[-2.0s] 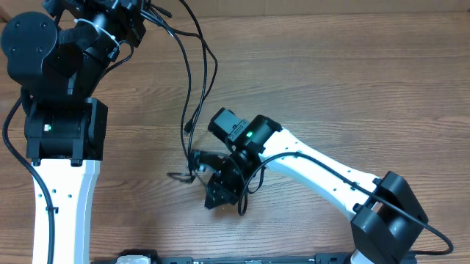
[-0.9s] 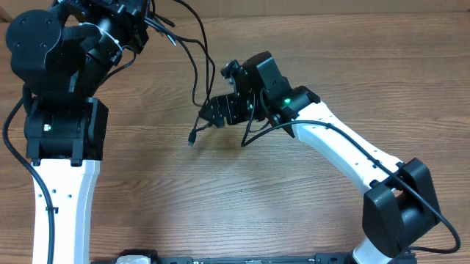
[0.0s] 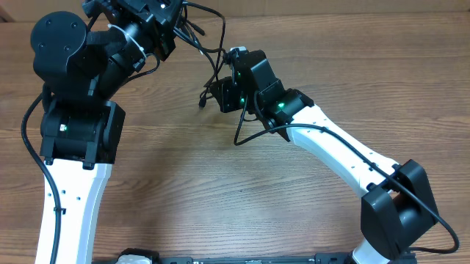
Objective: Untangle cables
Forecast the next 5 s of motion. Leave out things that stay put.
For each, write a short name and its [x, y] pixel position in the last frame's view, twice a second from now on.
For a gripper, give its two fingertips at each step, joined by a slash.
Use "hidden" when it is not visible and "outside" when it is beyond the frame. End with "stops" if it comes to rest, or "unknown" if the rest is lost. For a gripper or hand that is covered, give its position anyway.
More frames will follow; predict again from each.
black cable with looped silver plug: [210, 53] [210, 48] [221, 56] [227, 63] [215, 72] [195, 110] [221, 118] [245, 127] [260, 135] [266, 138] [272, 142]
black USB cable: [204, 56] [203, 51] [212, 78] [212, 93] [184, 75] [175, 110] [204, 117] [228, 124] [239, 132] [244, 134] [250, 136]
black cable with small plugs: [206, 51] [205, 45] [215, 48] [218, 52] [191, 63] [164, 82] [207, 99] [239, 115] [249, 124] [255, 127] [262, 129]
robot's left gripper: outside outside outside outside outside [169, 40]/[170, 40] [229, 96]/[229, 96] [242, 124]/[242, 124] [252, 137]/[252, 137] [266, 152]/[265, 152] [259, 111]/[254, 157]
robot's right gripper: [214, 89]/[221, 88] [213, 78]/[217, 77] [227, 93]/[227, 93] [266, 102]/[266, 102] [272, 119]/[278, 119] [271, 124]/[291, 126] [271, 101]/[297, 101] [282, 114]/[308, 101] [290, 137]/[313, 105] [288, 130]/[289, 126] [291, 141]/[291, 140]

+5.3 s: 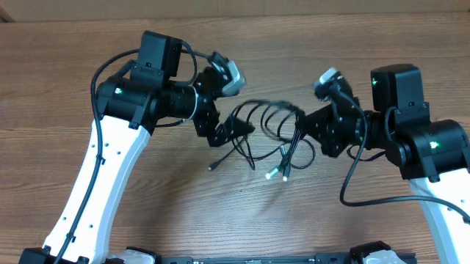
black cable with looped silver plug: [276, 144] [279, 144] [283, 145] [283, 145] [283, 145] [283, 146] [283, 147] [284, 148] [285, 149] [286, 150] [289, 151]
black USB cable: [253, 138] [257, 131] [261, 125] [259, 126] [258, 128] [257, 129] [257, 130] [257, 132] [258, 134] [258, 136] [262, 137]
black cable with small plugs: [266, 131] [271, 121] [275, 111] [273, 113] [271, 114] [270, 116] [269, 118] [270, 122] [271, 125] [272, 128] [277, 130]
robot's left gripper: [239, 95]/[253, 129] [255, 103]/[267, 126] [262, 104]/[275, 128] [258, 100]/[275, 124] [264, 97]/[277, 116] [278, 109]/[279, 112] [279, 111]/[279, 111] [274, 113]/[274, 113] [279, 126]/[279, 126] [280, 128]/[280, 128] [290, 136]/[290, 136]
robot's right gripper: [299, 124]/[299, 124] [306, 108]/[306, 108] [299, 110]/[299, 110] [299, 110]/[299, 110] [291, 112]/[291, 112] [290, 114]/[290, 113] [290, 120]/[309, 111] [288, 114]/[304, 100] [287, 102]/[296, 90] [281, 105]/[289, 89] [280, 99]/[280, 96]

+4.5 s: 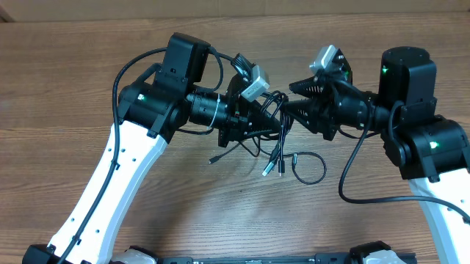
black cable with looped silver plug: [286, 150] [289, 151] [289, 151] [283, 153] [276, 155] [262, 155] [248, 153] stops
black USB cable: [258, 136] [262, 137] [268, 137] [283, 135] [299, 132] [303, 140] [294, 154] stops
black cable with small plugs: [272, 128] [277, 130] [283, 130] [294, 127] [305, 125] [309, 125] [305, 128] [307, 129] [307, 128] [306, 128] [303, 130]
robot's left gripper: [280, 128]/[280, 128] [290, 136]/[290, 136] [287, 136]/[288, 136] [290, 145]/[290, 145] [287, 141]/[287, 141] [267, 120]/[269, 121] [254, 110]/[265, 113] [264, 111]/[280, 131] [270, 111]/[276, 136] [286, 107]/[285, 136] [286, 121]/[286, 123]
robot's right gripper: [281, 105]/[289, 89] [280, 99]/[280, 96] [288, 82]/[288, 82] [317, 68]/[317, 68] [350, 84]/[350, 84] [333, 98]/[333, 98] [315, 90]/[315, 90] [308, 93]/[308, 93] [312, 92]/[312, 92] [309, 95]/[309, 95] [305, 102]/[305, 102]

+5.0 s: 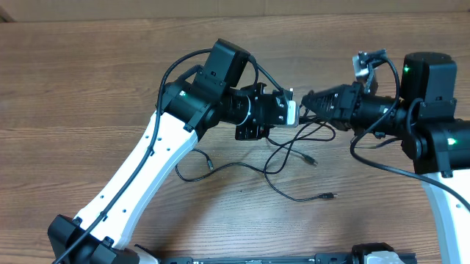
black cable with looped silver plug: [248, 155] [241, 156] [235, 156] [235, 156] [237, 157] [238, 157] [237, 159] [236, 160] [235, 159] [236, 151] [236, 147]
black USB cable: [293, 158] [286, 155] [282, 154] [283, 156] [285, 157] [284, 157] [282, 158] [279, 158] [274, 154] [275, 151] [275, 149]
black cable with small plugs: [303, 131] [285, 126] [272, 122] [274, 124] [282, 126] [281, 127] [274, 129] [265, 129] [258, 125] [278, 118] [281, 116]
robot's left gripper: [286, 122]/[286, 123] [272, 112]/[272, 112] [257, 101]/[257, 101] [270, 108]/[270, 108] [291, 110]/[291, 111] [295, 114]/[295, 114] [298, 116]/[298, 116] [266, 105]/[267, 105] [253, 101]/[254, 101] [284, 94]/[285, 94] [290, 91]/[290, 91]
robot's right gripper: [306, 104]/[306, 104] [321, 115]/[321, 115] [316, 110]/[346, 126] [310, 94]/[327, 111] [313, 96]/[323, 111] [316, 101]/[319, 105] [318, 109]/[318, 109] [318, 115]/[318, 115] [309, 109]/[323, 120] [316, 107]/[333, 119] [302, 96]/[317, 109]

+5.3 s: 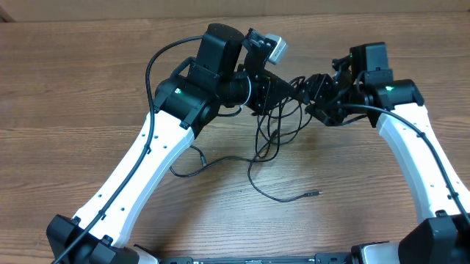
black cable with looped silver plug: [235, 146] [237, 142] [239, 140] [242, 139] [248, 133] [257, 128] [261, 127] [265, 127] [269, 128] [264, 134] [264, 138]
black USB cable: [275, 149] [275, 149] [276, 152] [277, 154] [276, 145] [284, 144] [284, 144] [282, 143] [281, 143] [266, 147] [261, 142]
black cable with small plugs: [281, 114] [282, 115] [283, 120] [282, 120] [278, 106] [286, 104] [283, 105] [277, 107] [270, 109] [244, 111] [241, 106]
robot's left gripper: [291, 90]/[292, 90] [293, 91]/[293, 91] [294, 92]/[295, 92] [286, 100]/[286, 100] [263, 105]/[263, 105] [280, 114]/[280, 114] [288, 122]/[288, 122] [276, 113]/[276, 114] [259, 103]/[259, 103] [215, 90]/[216, 90] [234, 90]/[234, 91]
robot's right gripper: [291, 95]/[305, 107] [293, 95]/[305, 105] [294, 113]/[299, 117] [298, 125]/[298, 125] [288, 111]/[288, 112] [291, 106]/[291, 106] [293, 105]/[293, 105] [287, 110]/[287, 110] [278, 112]/[278, 112] [278, 116]/[278, 116] [302, 128]/[329, 148]

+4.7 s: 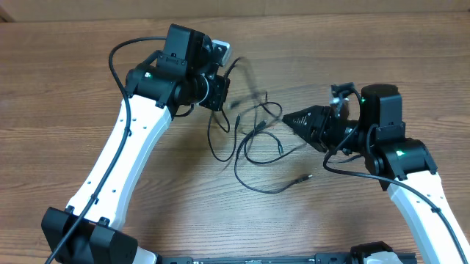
black cable with looped silver plug: [261, 136] [266, 139] [264, 140] [263, 141] [263, 141] [263, 141] [263, 141] [257, 141] stops
black USB cable: [258, 150] [263, 136] [261, 136] [258, 135] [258, 135] [258, 135] [258, 135] [253, 135] stops
black cable with small plugs: [234, 114] [247, 101] [242, 100] [236, 99] [236, 99] [236, 99] [236, 99] [232, 99] stops
robot's left gripper: [225, 92]/[225, 92] [230, 90]/[237, 94] [203, 91]/[236, 107] [162, 98]/[197, 104] [146, 112]/[176, 117] [146, 143]/[178, 147] stops
robot's right gripper: [286, 121]/[295, 129] [305, 129]/[333, 148] [306, 130]/[335, 148] [297, 130]/[327, 143] [281, 123]/[308, 133] [277, 116]/[303, 120] [272, 122]/[297, 127] [258, 137]/[267, 137] [259, 139]/[259, 139] [269, 131]/[270, 131] [258, 121]/[280, 119]

